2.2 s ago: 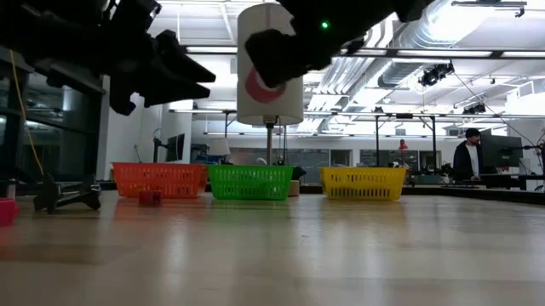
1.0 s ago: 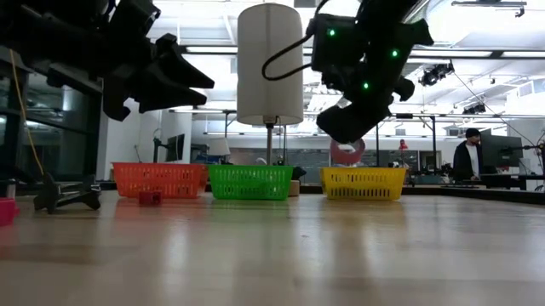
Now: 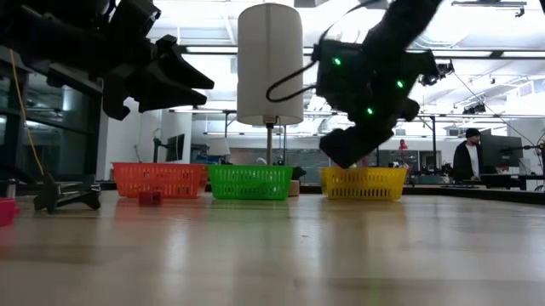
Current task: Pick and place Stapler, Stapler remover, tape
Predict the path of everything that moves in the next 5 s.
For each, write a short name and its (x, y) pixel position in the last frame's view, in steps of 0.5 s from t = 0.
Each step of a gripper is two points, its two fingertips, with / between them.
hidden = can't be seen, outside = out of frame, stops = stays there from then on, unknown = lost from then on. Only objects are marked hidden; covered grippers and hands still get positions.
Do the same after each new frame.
robot's left gripper: (210, 85)/(204, 99) (210, 86)/(203, 100) (209, 89)/(202, 103) (209, 90)/(201, 105) (202, 84)/(194, 96) (201, 85)/(193, 97) (200, 89)/(191, 102) (200, 90)/(190, 103) (191, 109)/(177, 123) (148, 152)/(118, 160) (102, 143)/(53, 140)
robot's right gripper: (355, 154)/(356, 153) (359, 163)/(369, 155) (368, 140)/(382, 132) (396, 135)/(409, 125) (428, 158)/(442, 155) (409, 126)/(410, 135) (417, 136)/(415, 143) (421, 125)/(416, 131) (428, 117)/(418, 125) (424, 117)/(417, 126) (410, 117)/(412, 123)

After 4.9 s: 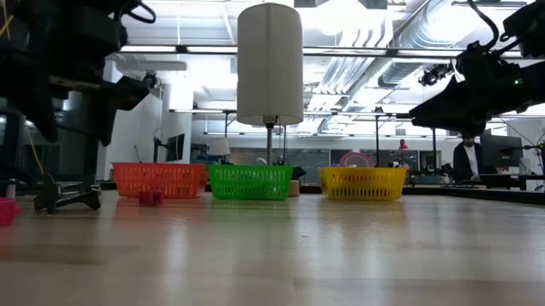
black staple remover: (67, 195) (67, 195) (67, 195) (67, 195) (67, 195) (67, 195) (67, 195) (67, 195) (82, 186) (98, 178) (177, 141)
robot's left gripper: (107, 140)/(61, 137) (98, 149)/(49, 147) (96, 167)/(45, 168) (102, 163)/(51, 164) (100, 163)/(49, 163) (90, 162)/(32, 160) (78, 193)/(18, 191) (95, 206)/(39, 206) (89, 205)/(63, 206) (98, 193)/(81, 192) (188, 140)/(180, 145)
robot's right gripper: (410, 116)/(412, 123) (409, 116)/(412, 123) (409, 116)/(412, 123) (410, 118)/(412, 122) (416, 112)/(412, 120) (422, 109)/(414, 119) stops

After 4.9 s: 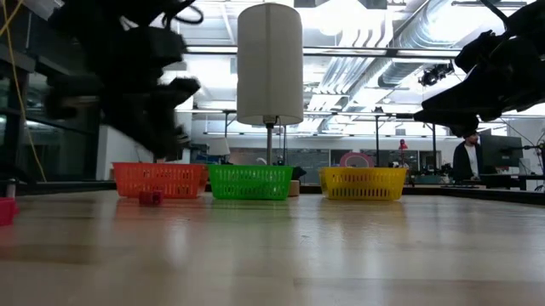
black staple remover: (171, 143) (202, 135) (228, 134) (236, 158) (244, 185) stops
robot's left gripper: (173, 150)/(162, 153) (216, 124)/(212, 129) (230, 138)/(229, 141) (229, 160)/(229, 162) (229, 159)/(229, 164) (218, 152)/(210, 156) (166, 156)/(143, 155) (166, 160)/(136, 162) (168, 173)/(126, 176) (168, 196)/(127, 199) (154, 198)/(131, 199)

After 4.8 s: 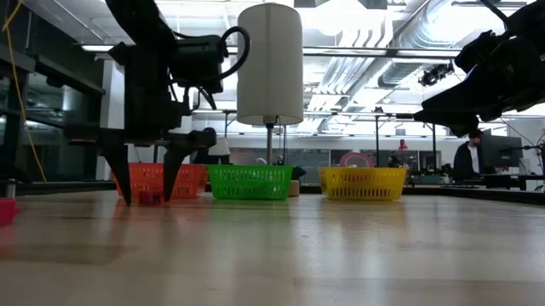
small red stapler: (150, 197) (142, 197) (138, 179) (162, 153) (169, 148) (165, 156) (163, 160) (163, 182) (163, 187) stops
robot's left gripper: (163, 197)/(128, 199) (142, 199)/(133, 199) (137, 179)/(129, 179) (161, 148)/(155, 150) (166, 138)/(162, 141) (156, 152)/(153, 153) (153, 158)/(149, 159) (153, 157)/(147, 160) (134, 150)/(121, 149) (135, 127)/(114, 125) (113, 94)/(81, 97)

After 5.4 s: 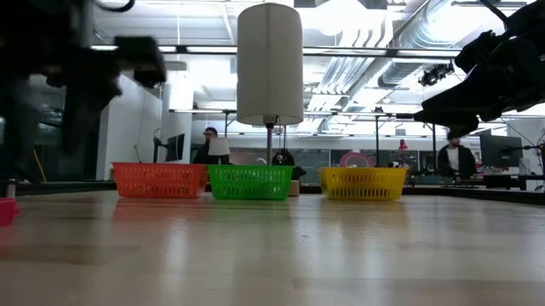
small pink stapler: (4, 212) (4, 212) (4, 212) hidden hidden hidden hidden (148, 134) (158, 143) (156, 159) (155, 176)
robot's left gripper: (71, 146)/(33, 149) (37, 179)/outside (49, 200)/outside (4, 219)/outside outside (17, 206)/outside (136, 125)/(128, 127) (152, 127)/(146, 128) (157, 139)/(153, 140) (165, 150)/(162, 150) (154, 166)/(150, 167)

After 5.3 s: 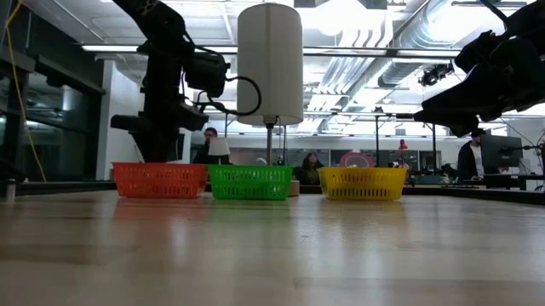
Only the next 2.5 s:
robot's left gripper: (156, 165)/(148, 167) (168, 134)/(160, 136) (175, 74)/(169, 75) (152, 61)/(144, 65) (137, 54)/(129, 57) (135, 69)/(127, 75)

